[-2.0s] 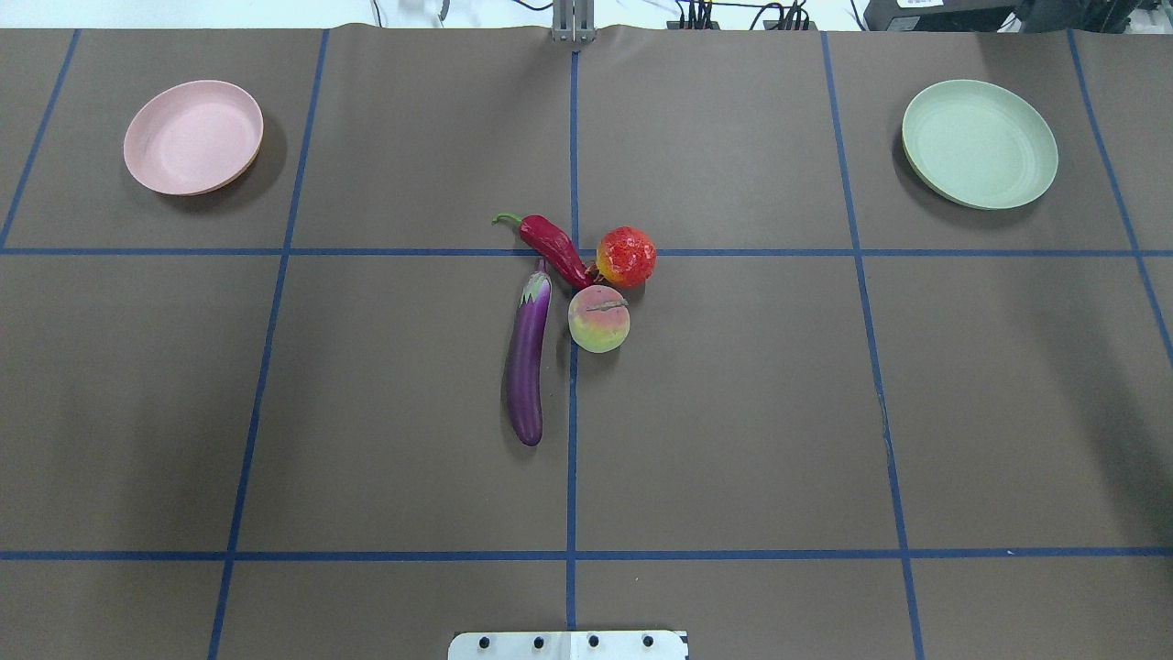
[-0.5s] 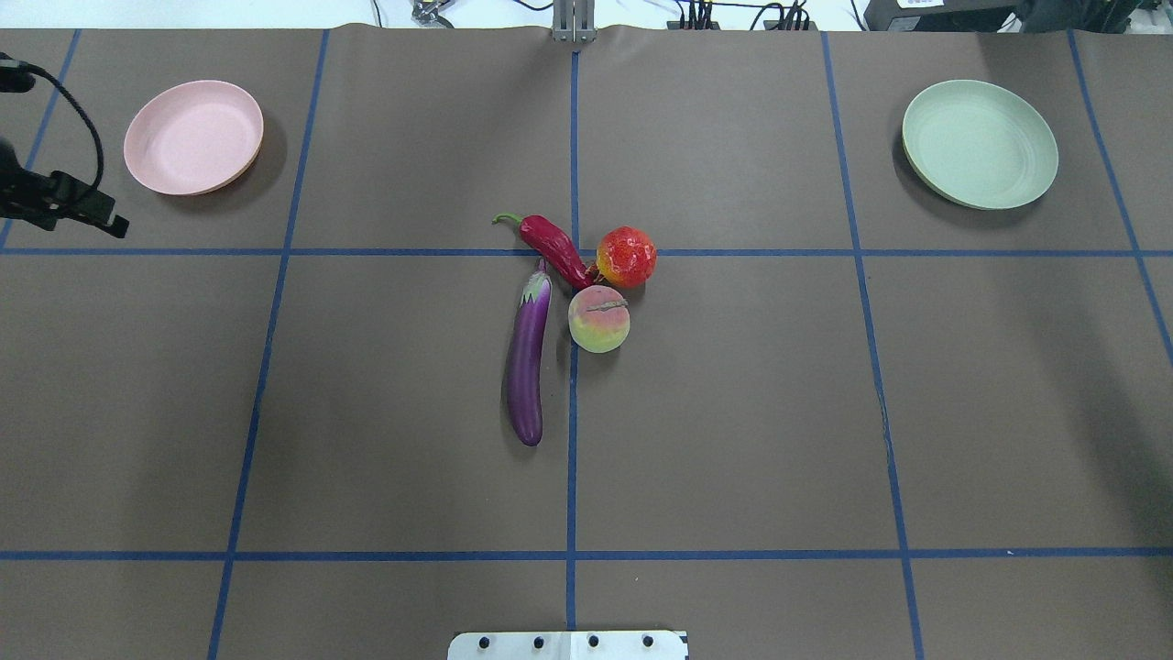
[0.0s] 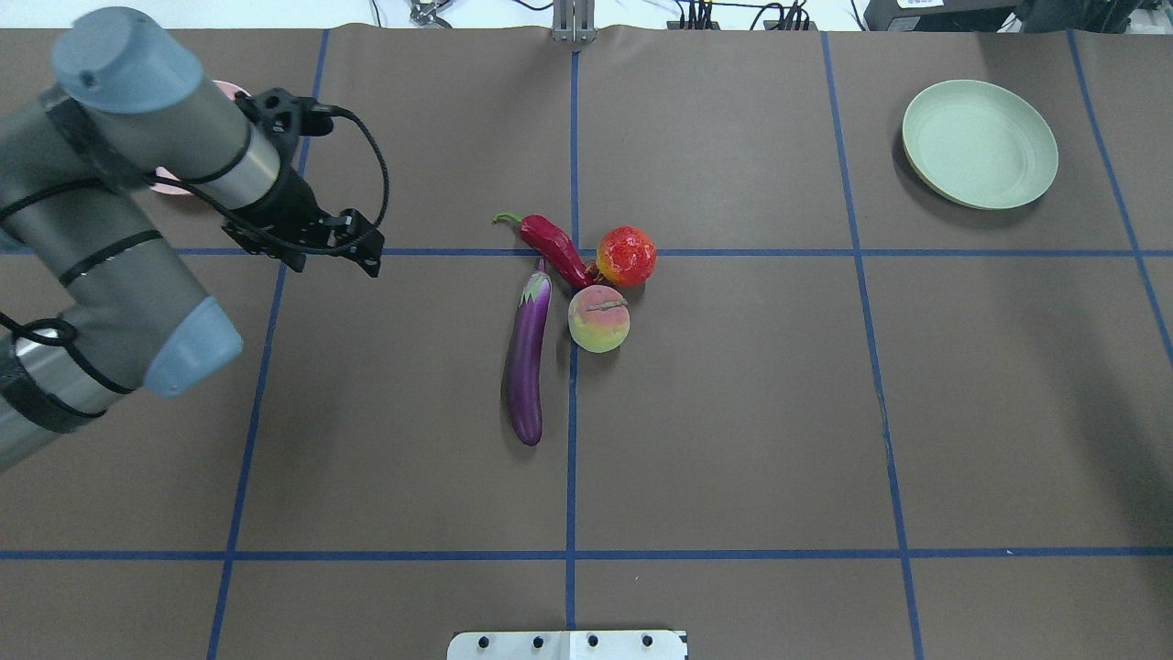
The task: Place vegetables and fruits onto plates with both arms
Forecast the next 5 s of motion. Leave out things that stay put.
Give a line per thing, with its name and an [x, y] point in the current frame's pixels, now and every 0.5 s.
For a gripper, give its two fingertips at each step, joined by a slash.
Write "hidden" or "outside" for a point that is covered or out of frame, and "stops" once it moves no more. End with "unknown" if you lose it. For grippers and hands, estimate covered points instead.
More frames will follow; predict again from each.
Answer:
purple eggplant: [528, 358] [528, 358] [528, 358] [528, 358] [528, 358] [525, 354] [475, 300] [307, 223] [178, 154] [173, 120] [168, 123]
robot's left gripper: [303, 262]/[371, 267] [468, 296]/[536, 305] [500, 319]/[567, 330] [499, 321]/[563, 333] [495, 326]/[555, 337] [509, 333]/[541, 339] [475, 280]/[502, 282] [299, 216]/[328, 212] [163, 149]/[189, 142] [155, 111]/[179, 102] [126, 103]/[183, 85]
robot's right gripper: outside [1165, 275]/outside [1160, 275]/outside [1159, 276]/outside [1159, 278]/outside [1160, 279]/outside [1152, 279]/outside [1113, 290]/[1167, 280] [1076, 303]/[1129, 292] [1066, 305]/[1119, 293] [1001, 288]/[1057, 281]

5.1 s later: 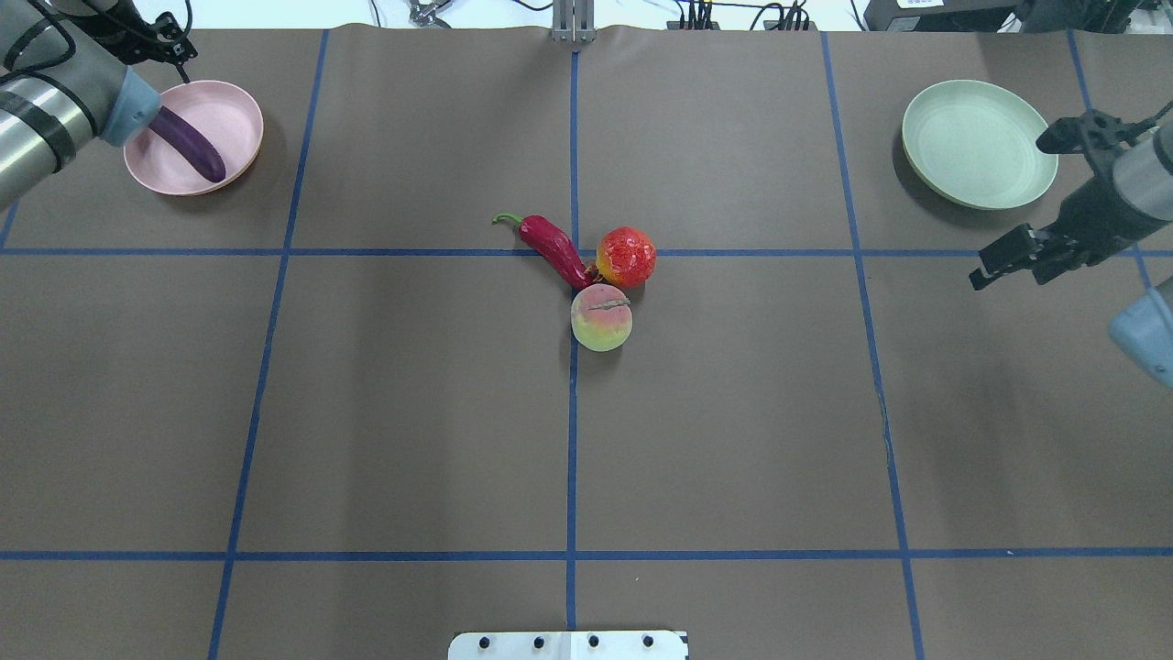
red pomegranate: [625, 257] [625, 257] [625, 257] [625, 257] [624, 257] [620, 255] [620, 246] [624, 232] [685, 174] [827, 105] [919, 84]
robot's left gripper: [123, 98]/[185, 79] [170, 77]/[234, 53] [276, 113]/[336, 84] [319, 133]/[377, 100] [325, 134]/[381, 100] [335, 148]/[392, 114] [344, 157]/[400, 123] [353, 157]/[409, 123] [440, 202]/[492, 164] [527, 269]/[575, 228] [524, 260]/[571, 220]
robot's right gripper: [972, 284]/[1030, 279] [799, 283]/[865, 291] [671, 283]/[735, 309] [635, 256]/[687, 298] [628, 237]/[671, 287] [620, 231]/[657, 284] [614, 229]/[645, 277] [616, 213]/[641, 256] [674, 149]/[701, 192] [813, 78]/[847, 112] [959, 49]/[1002, 70]

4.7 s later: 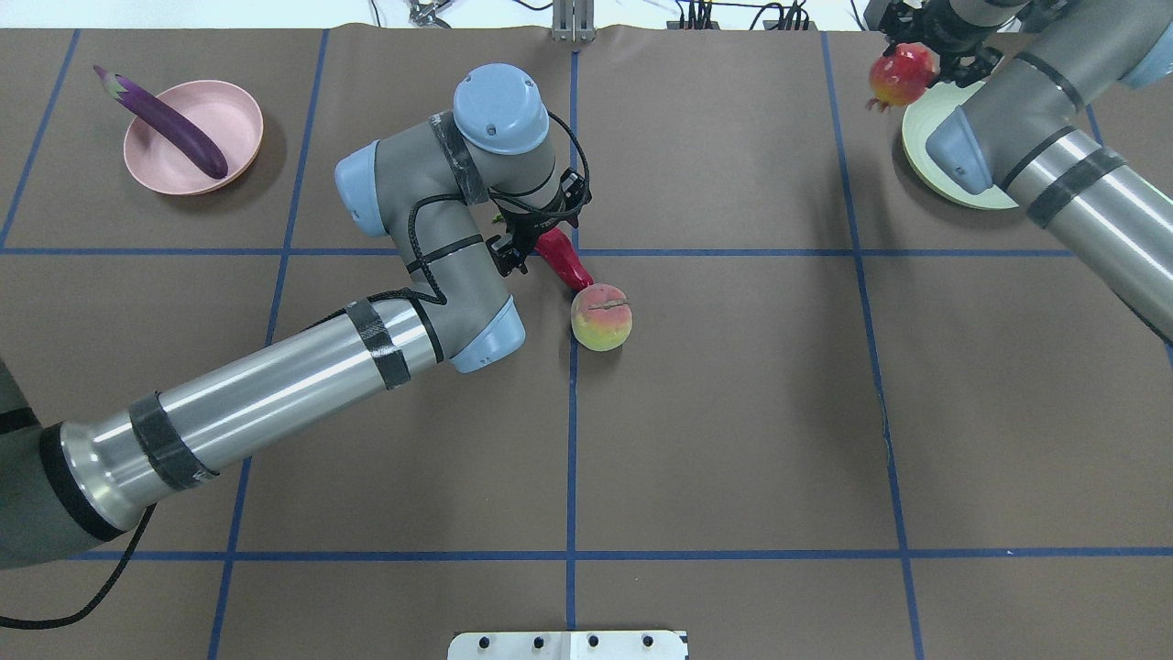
red chili pepper: [552, 247] [545, 217] [539, 186] [519, 150] [344, 55] [230, 45] [208, 73] [202, 92] stops
red pomegranate: [902, 75] [936, 93] [970, 112] [998, 126] [963, 96] [947, 104] stops
robot's left gripper: [525, 266]/[572, 225] [530, 258]/[571, 223] [547, 239]/[565, 223] [508, 156]/[527, 139] [333, 65]/[355, 51] [214, 50]/[234, 36] [175, 66]/[196, 50] [157, 45]/[207, 7] [164, 42]/[217, 1] [190, 53]/[244, 10] [208, 64]/[262, 19]
robot's right gripper: [888, 56]/[926, 83] [1007, 63]/[1053, 80] [1020, 91]/[1067, 106] [987, 99]/[1043, 115] [932, 88]/[997, 109] [802, 135]/[864, 168] [678, 233]/[742, 276] [613, 298]/[676, 340] [575, 277]/[626, 328] stops

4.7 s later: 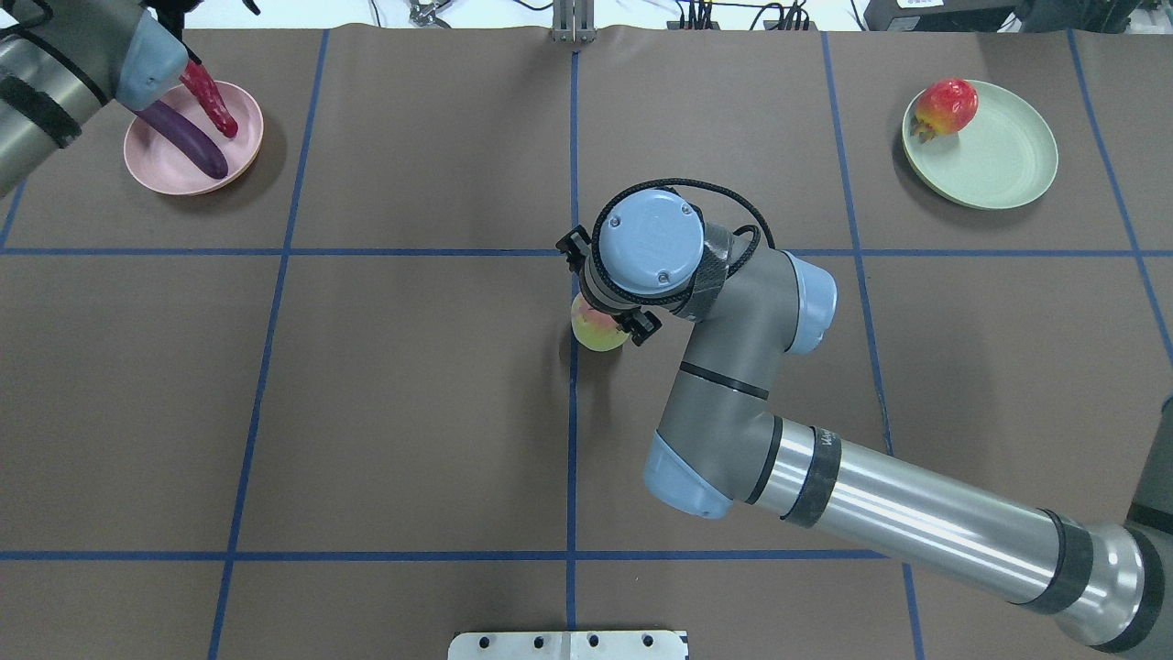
pink and yellow peach: [601, 317] [603, 319] [604, 321] [608, 323] [614, 325] [660, 265] [775, 205] [899, 146] [987, 112] [995, 128] [996, 141]
robot's left gripper: [199, 58]/[253, 13] [221, 71]/[273, 26] [231, 72]/[281, 24] [236, 73]/[286, 24] [241, 76]/[290, 27] [244, 74]/[294, 25] [251, 67]/[301, 17] [255, 66]/[306, 15] [260, 69]/[310, 18] [264, 71]/[313, 19] [216, 85]/[276, 42]
robot's right gripper: [578, 269]/[622, 322] [582, 277]/[624, 328] [583, 280]/[626, 331] [587, 296]/[627, 340] [597, 300]/[635, 340] [637, 244]/[680, 284] [813, 119]/[860, 148] [942, 87]/[992, 106] [962, 96]/[1013, 115] [978, 118]/[1033, 136] [987, 124]/[1055, 142]

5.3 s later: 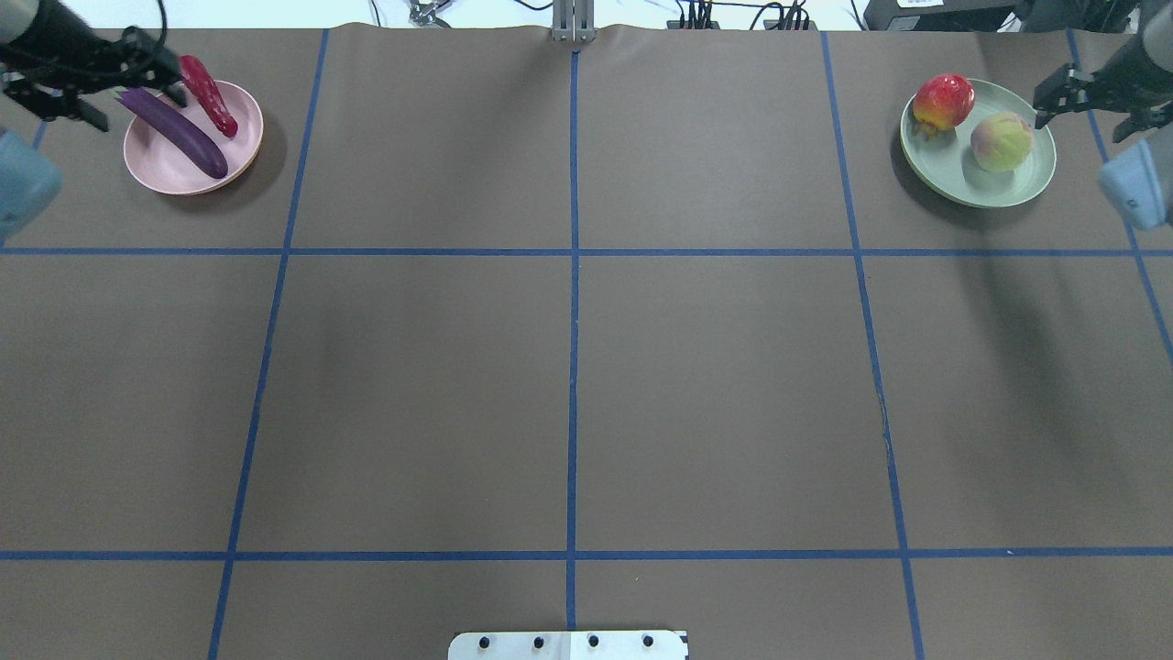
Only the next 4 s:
robot's left gripper: [118, 122]/[189, 100] outside/[23, 227] outside outside outside outside outside outside outside
robot's right gripper: [1036, 126]/[1107, 139] outside outside outside outside outside outside outside outside

